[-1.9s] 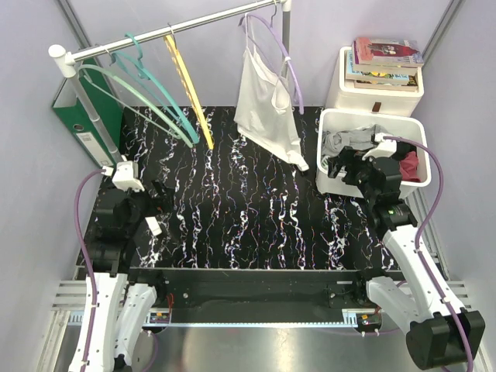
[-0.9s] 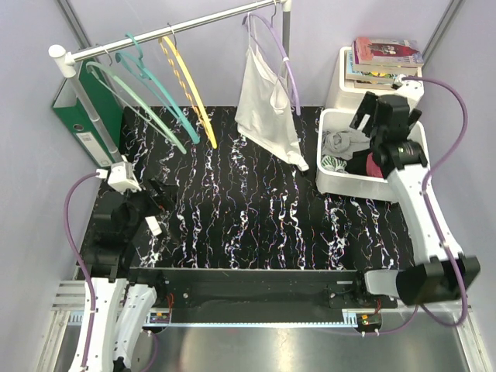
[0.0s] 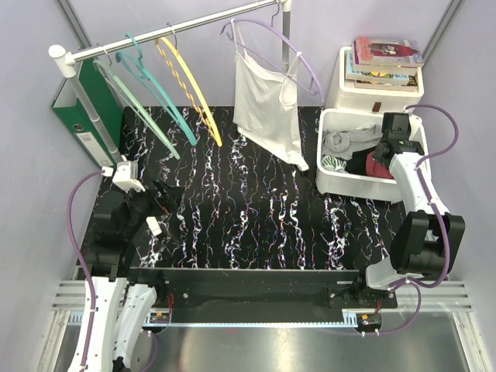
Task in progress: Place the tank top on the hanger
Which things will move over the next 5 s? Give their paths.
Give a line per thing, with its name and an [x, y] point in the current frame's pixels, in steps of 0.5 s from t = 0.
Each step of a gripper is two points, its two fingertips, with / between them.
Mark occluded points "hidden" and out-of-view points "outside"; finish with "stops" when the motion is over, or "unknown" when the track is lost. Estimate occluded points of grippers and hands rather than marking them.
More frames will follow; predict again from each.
red tank top: [383, 166] [383, 157] [362, 149] [335, 143] [300, 148] [273, 173] [267, 215] stops
robot's left gripper: [158, 189]/[183, 187] [158, 189]/[183, 187] [158, 189]/[183, 187] [155, 189]/[179, 185] [154, 189]/[179, 185] [154, 190]/[179, 187] [159, 191]/[182, 189] [209, 230]/[228, 232] [234, 237]/[250, 237] [250, 238]/[256, 238] [248, 230]/[248, 230]
robot's right gripper: [385, 160]/[385, 160] [393, 132]/[393, 132] [379, 103]/[379, 103] [348, 85]/[348, 85] [303, 82]/[303, 82] [271, 111]/[271, 111] [285, 189]/[301, 192] [290, 197]/[305, 200] [286, 201]/[301, 203] [284, 195]/[292, 196] [286, 197]/[286, 197]

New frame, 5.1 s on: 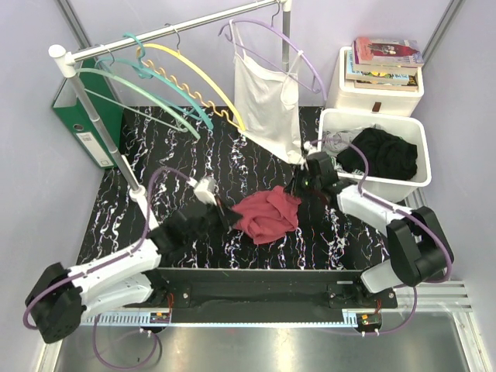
red tank top: [267, 215] [238, 181] [247, 209] stops
yellow hanger: [192, 84] [191, 83] [191, 82] [191, 81] [191, 81] [191, 79] [191, 79] [186, 78] [193, 77] [208, 81] [234, 110]
robot's left gripper: [241, 214]/[241, 214] [200, 169]/[200, 169] [189, 210]/[212, 209] [178, 195]/[204, 197] [168, 196]/[195, 197] stops
robot's right gripper: [286, 190]/[286, 190] [297, 156]/[297, 156] [302, 204]/[320, 206] [291, 179]/[308, 177] [268, 130]/[284, 122] [231, 117]/[250, 106] [228, 106]/[238, 99] [230, 102]/[230, 102] [230, 98]/[230, 98] [255, 110]/[255, 110] [275, 140]/[275, 140]

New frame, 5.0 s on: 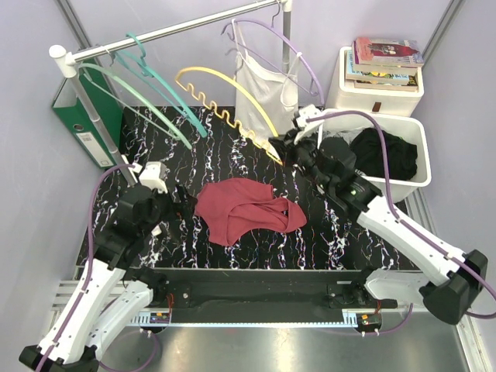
red tank top: [247, 209] [247, 209] [247, 209] [247, 209] [247, 209] [248, 207] [242, 205] [236, 204] [231, 204] stops
yellow hanger: [233, 109] [263, 151] [273, 168] [275, 173] [275, 174] [270, 181] [262, 189] [255, 195] [252, 201] [247, 203] [239, 203]
robot's left gripper: [170, 198]/[195, 199] [199, 225]/[221, 226] [213, 228]/[228, 227] [217, 230]/[227, 230] [224, 230]/[225, 230] [215, 218]/[215, 218] [193, 190]/[193, 190] [186, 185]/[186, 185] [184, 179]/[184, 179] [197, 179]/[197, 179] [216, 177]/[216, 177]
robot's right gripper: [273, 136]/[273, 136] [299, 177]/[299, 177] [306, 191]/[306, 191] [308, 197]/[308, 197] [308, 197]/[308, 197] [308, 204]/[308, 204] [301, 211]/[301, 211] [297, 215]/[297, 215] [295, 219]/[295, 219] [291, 220]/[291, 220] [283, 218]/[283, 218]

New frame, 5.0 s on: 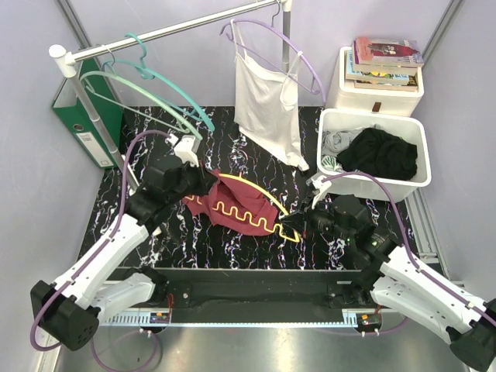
red tank top: [230, 204] [230, 204] [230, 205] [231, 207] [231, 208] [230, 208] [229, 209] [221, 214] stops
yellow hanger: [239, 203] [238, 203] [237, 205] [236, 208] [233, 210] [232, 213] [231, 218] [214, 221] stops
robot's left gripper: [216, 177]/[216, 177] [214, 177]/[214, 177] [206, 175]/[210, 175] [211, 176]/[230, 179] [221, 175]/[237, 178] [227, 182]/[227, 182] [225, 184]/[225, 184] [211, 187]/[211, 187] stops
robot's right gripper: [283, 218]/[283, 218] [280, 217]/[280, 217] [280, 219]/[280, 219] [275, 220]/[275, 220] [270, 223]/[270, 223] [269, 224]/[269, 224] [265, 221]/[276, 213] [276, 200]/[291, 198] [258, 215]/[271, 215] [254, 219]/[265, 220] [251, 218]/[256, 219]

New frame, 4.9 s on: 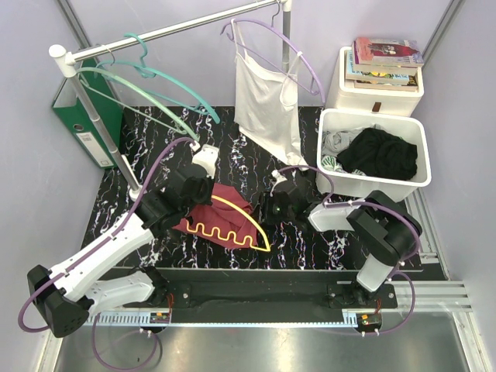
red tank top: [219, 215] [219, 215] [218, 214] [218, 214] [218, 218] [216, 217] [210, 217] [206, 217] [208, 218] stops
yellow hanger: [212, 220] [208, 218] [201, 214] [196, 211] [196, 209] [196, 209] [196, 209] [194, 209] [197, 211] stops
robot's left gripper: [210, 185]/[210, 185] [207, 184]/[207, 184] [200, 181]/[200, 181] [195, 178]/[195, 178] [194, 177]/[194, 177] [194, 178]/[194, 178] [195, 178]/[195, 178] [194, 179]/[194, 179] [198, 179]/[198, 179] [204, 180]/[204, 180] [205, 180]/[205, 180]
robot's right gripper: [250, 218]/[257, 218] [256, 219]/[256, 219] [270, 227]/[270, 227] [275, 236]/[275, 236] [278, 238]/[278, 238] [266, 226]/[266, 226] [243, 219]/[243, 219] [228, 220]/[228, 220] [243, 211]/[262, 199] [253, 233]/[268, 221] [248, 236]/[252, 232]

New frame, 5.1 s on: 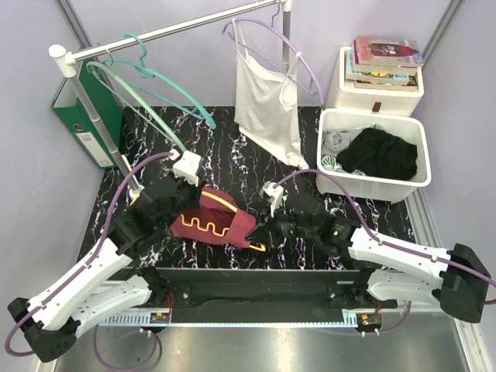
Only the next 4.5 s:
red tank top: [209, 218] [228, 214] [245, 191] [255, 146] [249, 111] [245, 93] [257, 93] [259, 93] [263, 93] [263, 93]
yellow hanger: [198, 212] [226, 202] [252, 174] [257, 124] [250, 86] [249, 54] [259, 59] [265, 58] stops
robot's left gripper: [205, 180]/[205, 180] [192, 173]/[220, 185] [181, 170]/[210, 180] [179, 170]/[209, 180] [178, 170]/[208, 180] [178, 170]/[207, 180] [178, 170]/[207, 180] [178, 170]/[207, 180] [176, 170]/[206, 179] [172, 169]/[202, 177]
robot's right gripper: [248, 235]/[248, 235] [266, 228]/[267, 228] [282, 206]/[283, 206] [287, 164]/[288, 163] [278, 123]/[278, 123] [278, 93]/[279, 93] [282, 93]/[283, 93] [273, 97]/[293, 91] [287, 110]/[311, 101] [304, 168]/[327, 161]

